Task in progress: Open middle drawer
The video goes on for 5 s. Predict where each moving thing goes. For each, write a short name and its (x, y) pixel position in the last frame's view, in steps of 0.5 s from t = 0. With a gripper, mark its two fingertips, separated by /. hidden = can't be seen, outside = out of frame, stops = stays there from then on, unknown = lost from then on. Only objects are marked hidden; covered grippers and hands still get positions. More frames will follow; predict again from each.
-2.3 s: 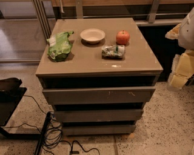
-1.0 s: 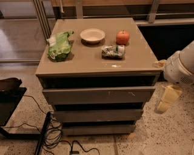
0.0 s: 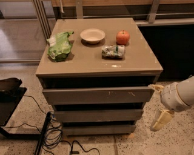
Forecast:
robot gripper: (149, 86)/(152, 130) (142, 92)/(144, 133) (134, 100)/(131, 137) (128, 104)/(123, 138) (125, 105)/(120, 138) (122, 105)/(119, 138) (122, 104)/(119, 136) (122, 103)/(119, 134) (123, 101)/(118, 129) (123, 100)/(118, 127) (123, 99)/(118, 126)

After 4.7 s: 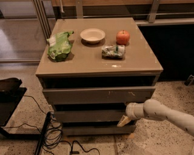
grey drawer: (99, 115) (99, 115) (99, 115) (99, 115) (99, 115) (99, 115) (99, 116) (99, 116) (98, 117) (98, 118) (98, 119)
robot gripper: (123, 99)/(118, 126) (123, 99)/(118, 126) (123, 100)/(117, 126) (122, 102)/(117, 127) (120, 104)/(117, 129) (119, 106)/(116, 126) (119, 108)/(116, 118) (119, 109)/(117, 118) (118, 111)/(117, 119) (118, 114)/(117, 122) (118, 116)/(117, 124)

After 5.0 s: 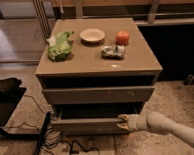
robot gripper: (118, 116)/(117, 124) (119, 116)/(118, 126) (119, 115)/(118, 130) (122, 112)/(119, 135) (122, 118)/(120, 130) (122, 121)/(121, 129) (122, 122)/(121, 130) (122, 122)/(121, 130) (122, 122)/(121, 130) (122, 122)/(121, 130) (123, 123)/(121, 131)

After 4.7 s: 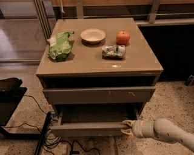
grey drawer: (98, 122) (98, 123) (98, 123) (98, 124) (98, 124) (98, 124) (98, 124) (98, 125) (98, 127) (98, 128) (98, 129)
robot gripper: (122, 122)/(121, 130) (123, 124)/(121, 132) (123, 126)/(122, 134) (124, 128)/(122, 136) (124, 128)/(122, 137) (125, 125)/(122, 139) (127, 125)/(124, 143) (129, 128)/(127, 145) (130, 133)/(128, 142) (131, 135)/(129, 144) (131, 138)/(129, 146)

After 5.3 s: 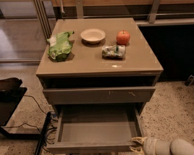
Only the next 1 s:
robot gripper: (132, 139)/(130, 147) (131, 138)/(130, 149) (132, 134)/(130, 153)

